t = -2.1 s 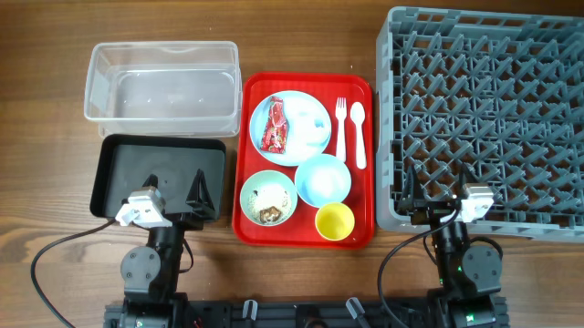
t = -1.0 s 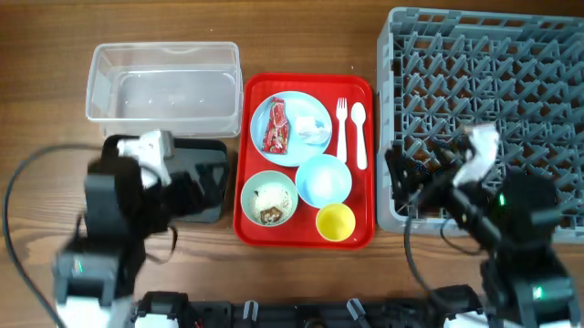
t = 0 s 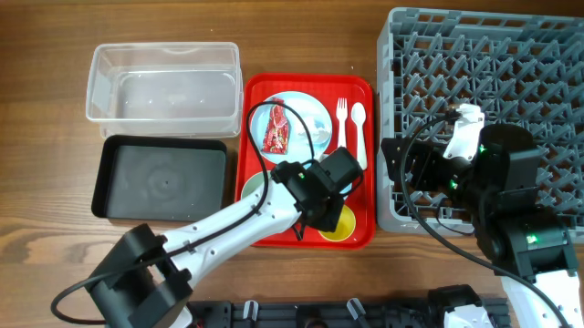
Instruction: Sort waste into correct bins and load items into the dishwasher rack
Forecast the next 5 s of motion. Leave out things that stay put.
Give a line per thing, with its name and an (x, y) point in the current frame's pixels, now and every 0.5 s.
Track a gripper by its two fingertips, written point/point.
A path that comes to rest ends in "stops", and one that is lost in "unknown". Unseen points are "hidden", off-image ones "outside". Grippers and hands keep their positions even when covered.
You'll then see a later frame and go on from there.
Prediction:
yellow cup: (335, 221) (346, 214) (306, 149) (301, 149) (346, 170) (392, 190) (410, 198) stops
green bowl: (268, 198) (268, 198) (268, 198) (268, 198) (268, 198) (268, 198) (268, 198) (268, 199) (241, 186) (204, 166) (204, 164)
brown food scrap: hidden (270, 215) (270, 215) (270, 215) (270, 215) (270, 215) hidden hidden hidden (186, 183) (168, 198)
white rice: hidden (270, 200) (270, 200) (270, 200) (270, 200) (270, 200) hidden hidden hidden (182, 184) (186, 189)
robot's left gripper: (315, 214)/(326, 218) (327, 211)/(327, 211) (288, 152)/(288, 152) (288, 154)/(288, 152) (275, 150)/(293, 138) (273, 165)/(308, 159) (290, 205)/(309, 208) (295, 206)/(297, 206) (276, 189)/(276, 189) (199, 148)/(199, 148) (192, 145)/(192, 145)
robot's right gripper: (383, 144)/(424, 151) (382, 143)/(424, 150) (312, 180)/(323, 147) (305, 173)/(311, 149) (424, 189)/(451, 199) (418, 143)/(454, 157) (412, 120)/(446, 131) (412, 121)/(446, 133) stops

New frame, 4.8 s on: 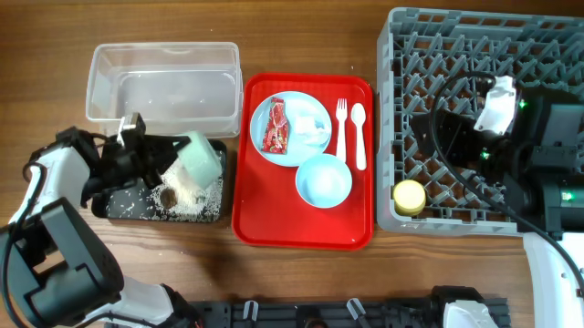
green bowl: (200, 160) (211, 169) (239, 186) (267, 203) (273, 206) stops
red wrapper: (275, 126) (275, 126) hidden hidden hidden (275, 126) (276, 126) (258, 122) (179, 100) (167, 94) hidden
crumpled white napkin: (310, 128) (310, 128) hidden hidden hidden (214, 103) (208, 106) (206, 108) (207, 109) hidden hidden
robot's left gripper: (190, 141)/(190, 141) (206, 153)/(206, 153) (290, 198)/(291, 198) (294, 114)/(335, 116) (309, 127)/(309, 127) (194, 75)/(231, 62) (267, 117)/(295, 119) (271, 106)/(271, 106) (165, 82)/(208, 68) (212, 99)/(266, 98) (204, 111)/(258, 110)
robot's right gripper: (411, 124)/(446, 136) (410, 124)/(447, 137) (410, 121)/(447, 134) (410, 120)/(448, 133) (409, 121)/(446, 134) (408, 121)/(446, 135) (408, 122)/(446, 135) (408, 122)/(446, 135) (408, 125)/(446, 138) (398, 131)/(439, 140) (398, 131)/(439, 140)

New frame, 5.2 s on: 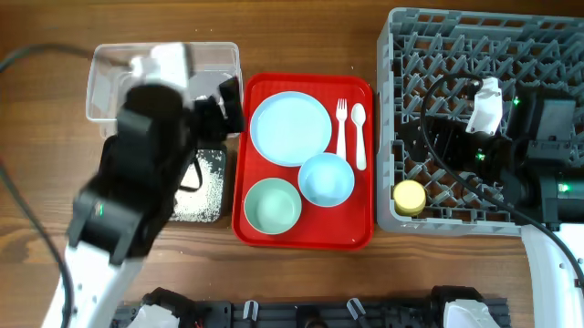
light blue bowl: (326, 179) (326, 179) (326, 179) (326, 179) (326, 179) (355, 165) (428, 128) (501, 91) (494, 92) (473, 101) (456, 108)
robot's left gripper: (179, 86)/(236, 81) (155, 167)/(203, 166) (171, 176)/(214, 175) stops
robot's right gripper: (398, 131)/(439, 140) (398, 131)/(439, 140) (398, 131)/(439, 140) (392, 124)/(430, 134) (330, 168)/(359, 165) (345, 182)/(347, 182) (461, 129)/(461, 129) (535, 87)/(535, 87) (498, 93)/(498, 93) (447, 121)/(472, 117) (317, 182)/(344, 168)

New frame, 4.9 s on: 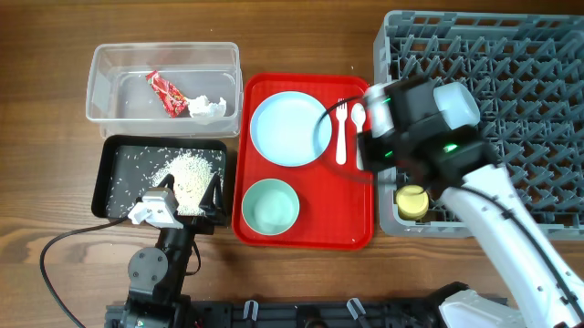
green bowl: (270, 207) (275, 204) (489, 94) (569, 92) (542, 104) (506, 112) stops
light blue plate: (290, 128) (290, 128) (290, 128) (290, 128) (290, 128) (290, 129) (289, 133) (326, 124) (427, 55) (450, 45) (440, 49)
robot's right gripper: (356, 149)/(383, 141) (293, 195)/(309, 185) (482, 93)/(483, 93) (573, 104)/(573, 104) (553, 106)/(559, 106) (357, 124)/(389, 114) (315, 150)/(330, 152) (358, 110)/(358, 110) (512, 23)/(512, 23) (440, 29)/(481, 23) (301, 143)/(340, 128)

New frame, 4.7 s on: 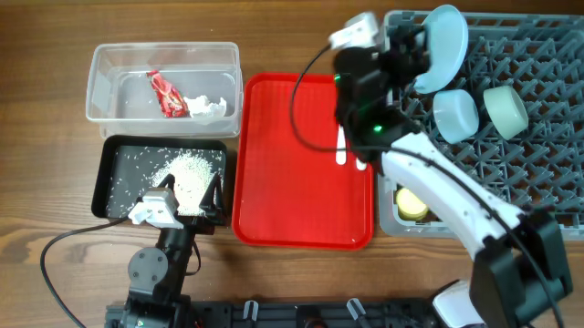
white plastic fork: (341, 130) hidden hidden hidden hidden (409, 75) stops
white plastic spoon: (360, 135) (360, 135) (360, 135) (360, 135) (358, 135) (354, 131) (369, 113) (394, 108) (399, 108) stops
robot's right gripper: (380, 48)/(421, 30) (317, 130)/(351, 128) (340, 133)/(342, 133) (404, 90)/(405, 90) (340, 116)/(363, 111) (343, 135)/(355, 135) (388, 86)/(390, 86) (355, 110)/(404, 94) (387, 195)/(438, 158) (366, 192)/(409, 164) (365, 193)/(407, 166)

